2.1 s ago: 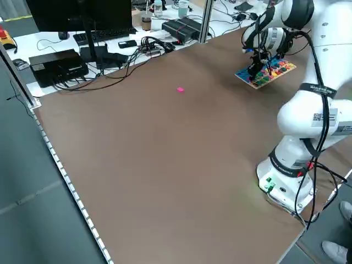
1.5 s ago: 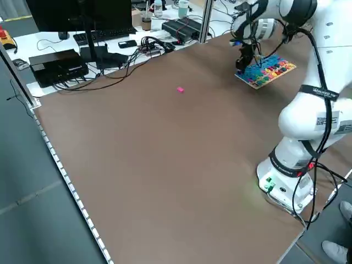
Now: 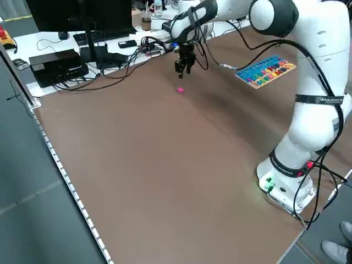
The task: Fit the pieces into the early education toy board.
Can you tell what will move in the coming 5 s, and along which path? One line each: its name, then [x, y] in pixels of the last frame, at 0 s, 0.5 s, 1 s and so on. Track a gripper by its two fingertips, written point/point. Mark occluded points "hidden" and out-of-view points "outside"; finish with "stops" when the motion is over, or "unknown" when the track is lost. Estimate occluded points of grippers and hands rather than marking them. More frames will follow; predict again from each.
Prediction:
small pink puzzle piece: [180, 90] [180, 90] [180, 90] [180, 90] [180, 90] [181, 90] [181, 90] [195, 85] [212, 79] [227, 77] [241, 78]
black robot gripper: [180, 78]/[188, 74] [179, 85]/[186, 81] [178, 91]/[185, 87] [178, 92]/[184, 88] [178, 94]/[184, 89] [179, 93]/[184, 89] [179, 93]/[183, 90] [193, 87]/[197, 84] [210, 81]/[214, 77] [225, 79]/[229, 76] [240, 80]/[243, 77]

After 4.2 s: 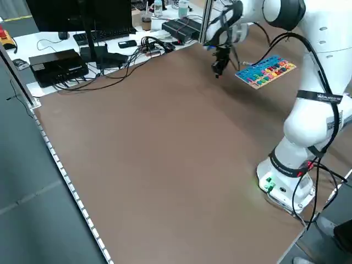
small pink puzzle piece: [218, 76] [232, 77] [247, 79] [258, 81] [257, 82] stops
black robot gripper: [217, 78]/[221, 75] [231, 79]/[235, 76] [245, 81]/[249, 78] [257, 82]/[260, 80] [256, 84]/[260, 81] stops

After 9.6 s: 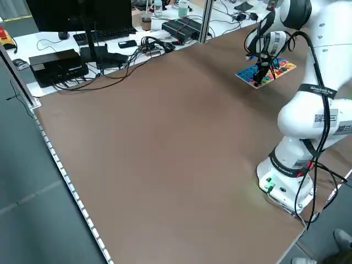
black robot gripper: [256, 86]/[259, 84] [256, 86]/[259, 84] [256, 86]/[259, 84] [256, 86]/[259, 84] [256, 86]/[260, 84] [257, 86]/[260, 83] [257, 86]/[261, 82] [257, 81]/[261, 78] [256, 77]/[261, 73] outside outside

